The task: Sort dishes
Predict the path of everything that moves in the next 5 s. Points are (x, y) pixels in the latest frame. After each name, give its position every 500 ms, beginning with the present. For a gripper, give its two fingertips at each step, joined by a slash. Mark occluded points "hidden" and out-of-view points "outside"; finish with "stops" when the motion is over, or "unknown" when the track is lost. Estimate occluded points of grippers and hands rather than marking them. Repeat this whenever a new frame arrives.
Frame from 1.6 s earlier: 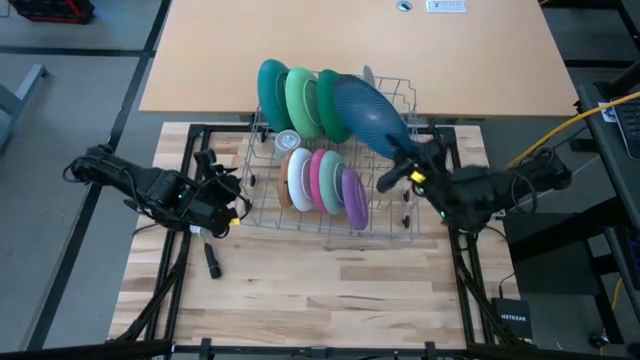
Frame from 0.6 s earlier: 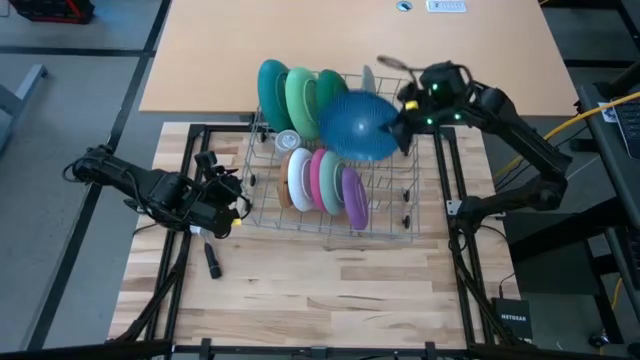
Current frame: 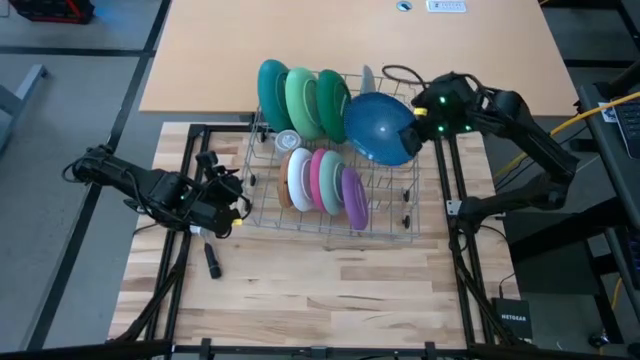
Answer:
blue patterned plate: (381, 129) (382, 149) (384, 169) (388, 169) (392, 169) (395, 169) (393, 169) (389, 168) (387, 171) (385, 175) (381, 180)
robot's right gripper: (399, 131)/(401, 129) (408, 165)/(410, 164) (400, 174)/(403, 173) (408, 163)/(410, 163) (408, 174)/(411, 173) (410, 174)/(413, 174) (406, 175)/(408, 175) (399, 177)/(401, 177) (398, 187)/(402, 187) (391, 191)/(397, 192) (383, 196)/(391, 196)

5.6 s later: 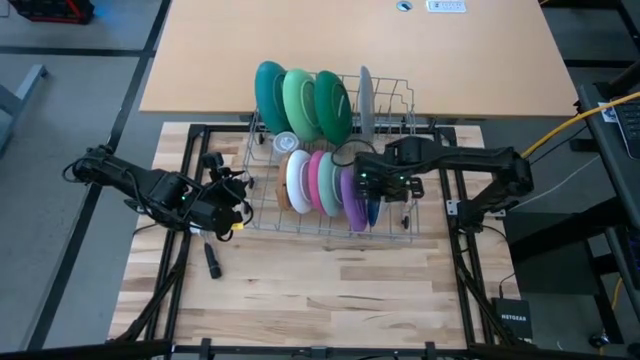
blue patterned plate: (375, 188) (373, 188) (370, 188) (364, 186) stops
robot's left gripper: (245, 171)/(248, 179) (245, 171)/(248, 179) (245, 171)/(248, 179) (245, 171)/(248, 179) (245, 171)/(248, 179) (223, 152)/(227, 161) (215, 164)/(219, 172) (227, 184)/(227, 194) (216, 175)/(217, 185) (224, 181)/(225, 191) (234, 190)/(235, 198)
robot's right gripper: (375, 202)/(382, 202) (373, 204)/(380, 204) (369, 206)/(383, 206) (359, 202)/(374, 200) (351, 191)/(367, 189) (370, 144)/(385, 135) (407, 162)/(421, 148) (404, 192)/(413, 181) (403, 200)/(410, 189) (414, 191)/(420, 179) (407, 204)/(411, 193)

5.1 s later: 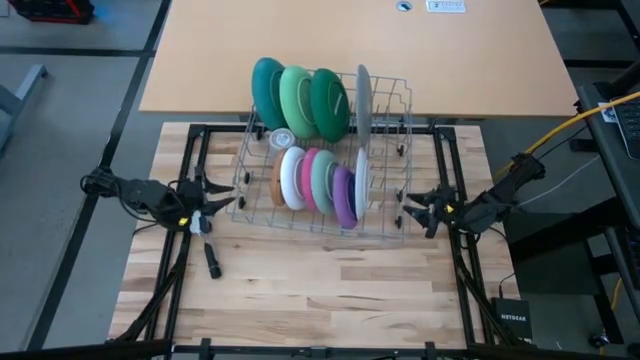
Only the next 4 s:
robot's right gripper: (404, 208)/(407, 197) (410, 229)/(405, 212) (401, 234)/(397, 218) (399, 229)/(397, 213) (397, 213)/(400, 197) stops

